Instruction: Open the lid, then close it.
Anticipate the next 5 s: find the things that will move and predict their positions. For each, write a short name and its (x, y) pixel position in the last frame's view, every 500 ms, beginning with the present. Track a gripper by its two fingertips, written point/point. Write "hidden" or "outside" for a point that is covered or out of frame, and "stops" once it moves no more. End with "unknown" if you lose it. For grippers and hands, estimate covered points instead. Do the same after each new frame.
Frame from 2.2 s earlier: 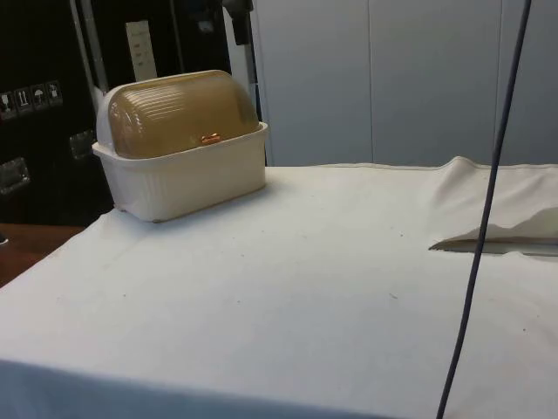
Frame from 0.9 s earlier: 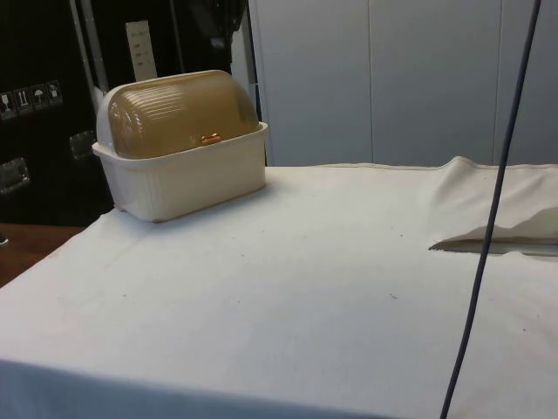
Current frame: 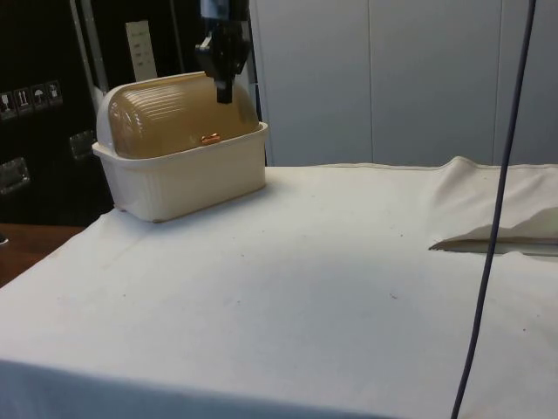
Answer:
black robot gripper: (224, 102)/(226, 100) (226, 120)/(229, 118) (225, 138)/(228, 135) (226, 146)/(228, 144) (225, 150)/(228, 147) (220, 150)/(223, 148) (219, 149)/(222, 147) (219, 148)/(222, 146) (218, 144)/(221, 141) stops

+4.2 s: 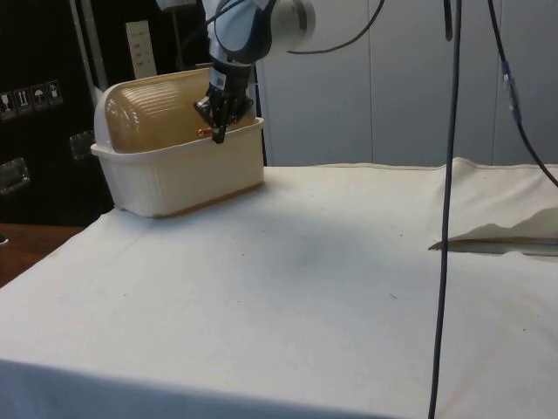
translucent amber box lid: (178, 110) (178, 111) (179, 111) (177, 110) (174, 106) (175, 102) stops
black robot gripper: (217, 142)/(221, 140) (216, 142)/(220, 139) (216, 141)/(219, 139) (213, 136)/(216, 135) (207, 126)/(210, 124) (198, 111)/(202, 110) (191, 101)/(195, 99) (187, 96)/(191, 94) (183, 86)/(186, 84) (179, 74)/(182, 73) (178, 67)/(182, 65)

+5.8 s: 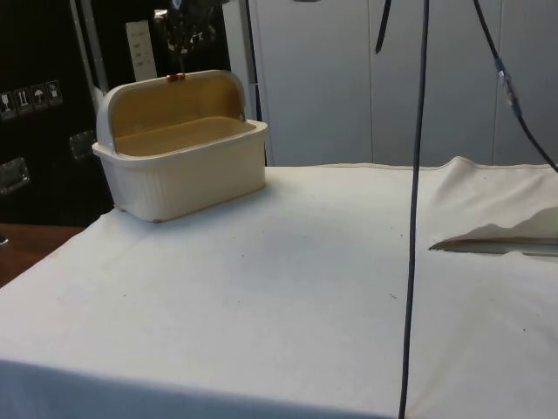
translucent amber box lid: (173, 100) (173, 100) (173, 99) (173, 99) (174, 99) (175, 101) (177, 106) (180, 113) stops
black robot gripper: (173, 67)/(177, 65) (172, 79)/(175, 77) (173, 78)/(176, 76) (173, 78)/(177, 76) (176, 84)/(180, 83) (184, 96)/(187, 94) (193, 106)/(196, 104) (206, 108)/(209, 107) (220, 104)/(223, 103) (236, 99)/(239, 99) (257, 97)/(261, 97)

